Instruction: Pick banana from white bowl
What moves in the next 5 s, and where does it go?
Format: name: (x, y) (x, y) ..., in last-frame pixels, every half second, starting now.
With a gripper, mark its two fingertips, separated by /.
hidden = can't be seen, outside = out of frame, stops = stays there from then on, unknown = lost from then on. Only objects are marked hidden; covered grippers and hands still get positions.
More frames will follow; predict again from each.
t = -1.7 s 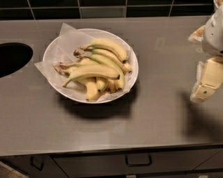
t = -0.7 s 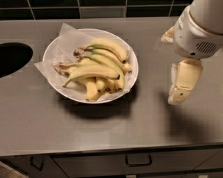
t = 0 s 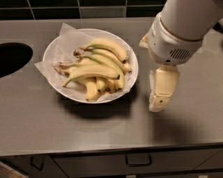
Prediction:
robot gripper: (154, 110)/(140, 45) (142, 106)/(128, 34) (130, 102)/(115, 22) (118, 101)/(108, 24) (111, 101)/(107, 35) (110, 100)/(106, 34) (109, 100)/(106, 38) (107, 100)/(107, 44) (105, 98)/(106, 52) (105, 91)/(106, 62) (108, 88)/(110, 68)

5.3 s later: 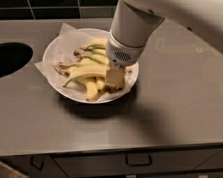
yellow banana: (92, 72) (92, 73) (92, 73) (92, 73) (92, 73) (92, 73) (91, 73) (91, 73) (91, 72) (90, 70) (90, 68)
robot gripper: (111, 88)/(113, 71) (107, 87)/(108, 68) (101, 89)/(103, 59) (99, 95)/(103, 52) (100, 93)/(103, 56) (103, 85)/(105, 65) (103, 84)/(105, 68) (103, 84)/(105, 69) (103, 82)/(105, 67) (103, 78)/(105, 64) (102, 71)/(103, 58)

